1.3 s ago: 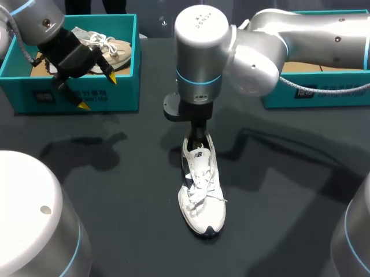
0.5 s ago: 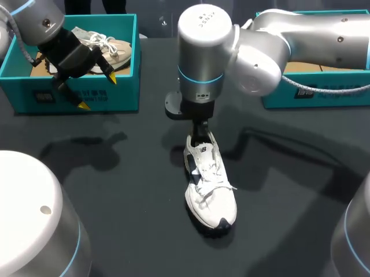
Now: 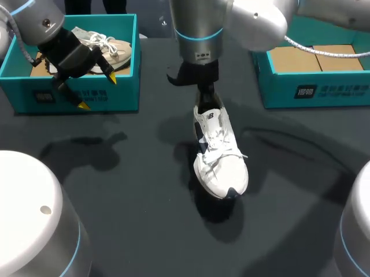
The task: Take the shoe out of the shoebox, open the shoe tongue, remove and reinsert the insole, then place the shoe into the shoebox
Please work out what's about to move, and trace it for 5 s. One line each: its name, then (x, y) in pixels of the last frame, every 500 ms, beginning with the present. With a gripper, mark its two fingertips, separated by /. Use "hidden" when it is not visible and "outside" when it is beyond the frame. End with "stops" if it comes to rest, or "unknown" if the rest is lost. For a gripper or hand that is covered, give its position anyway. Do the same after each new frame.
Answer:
white sneaker with navy accents: (220, 149) (240, 119) (260, 90) (279, 60) (304, 45) (329, 30) (331, 31) (323, 33) (330, 33) (330, 35) (332, 35)
robot's right gripper: (207, 103)/(206, 99) (207, 97)/(207, 93) (246, 41)/(245, 37) (266, 17)/(265, 13) (283, 1)/outside outside outside outside outside outside outside

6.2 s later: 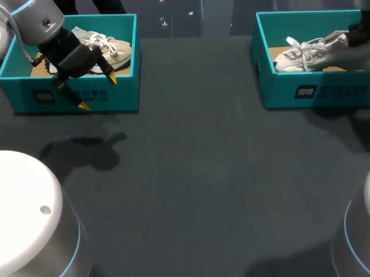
white sneaker with navy accents: (328, 57) (327, 63) (326, 68) stops
robot's right gripper: outside outside (366, 64)/outside (369, 66)/outside (366, 73)/outside (365, 75)/outside (362, 75)/outside (354, 74)/outside (352, 56)/outside (358, 40)/outside (365, 31)/outside

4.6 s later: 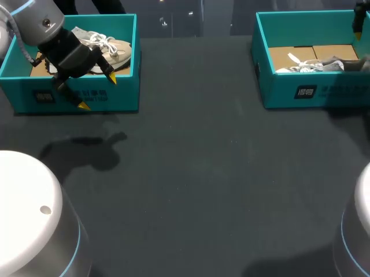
robot's left gripper: (112, 85)/(90, 108) (112, 85)/(90, 108) (105, 74)/(81, 96) (87, 57)/(58, 67) (87, 51)/(59, 59) (67, 39)/(38, 42) (63, 33)/(34, 34) (61, 29)/(33, 30) (57, 34)/(29, 35) (57, 40)/(33, 40) (55, 46)/(36, 46)
robot's right gripper: (359, 38)/outside (366, 31)/outside stops

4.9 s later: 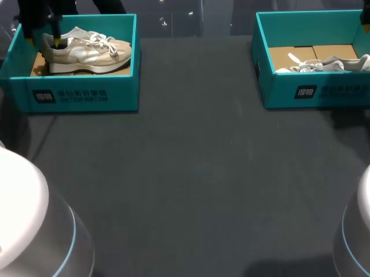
beige sneaker: (85, 53) (85, 53) (85, 53) (83, 48) (82, 43) (78, 32) (71, 15) (81, 19) (92, 23) (102, 27) (123, 66)
robot's left gripper: (55, 45)/(36, 45) (54, 50)/(39, 50) (54, 54)/(40, 54) (48, 56)/(44, 56) (44, 52)/(40, 51) (38, 38)/(34, 38) (30, 22)/(25, 21) (22, 10)/(16, 9) (26, 7)/(20, 6) (51, 29)/(45, 29) (67, 64)/(61, 63)

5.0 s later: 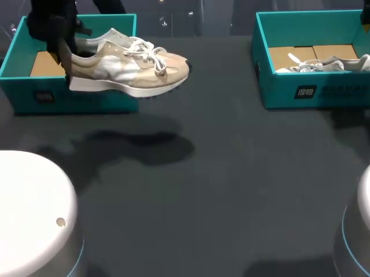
beige sneaker: (123, 66) (147, 96) (158, 105) (178, 141) (188, 150) (197, 156) (207, 162) (216, 169) stops
robot's left gripper: (67, 64)/(61, 63) (90, 89)/(84, 88) (101, 98)/(95, 97) (116, 128)/(110, 127) (131, 139)/(125, 137) (146, 152)/(140, 151) (156, 159)/(151, 158) (163, 162)/(158, 161) (166, 165)/(161, 164) (179, 166)/(153, 162) (183, 161)/(151, 160)

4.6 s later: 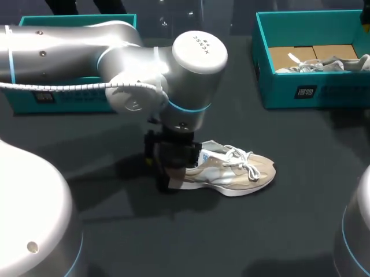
robot's left gripper: (181, 166)/(152, 162) (181, 159)/(148, 160) (165, 146)/(132, 157) (156, 142)/(127, 160) (139, 136)/(119, 160) (124, 140)/(110, 166) (116, 147)/(102, 173) (114, 149)/(108, 175) (118, 152)/(114, 178) (133, 153)/(130, 179) (146, 154)/(145, 180)

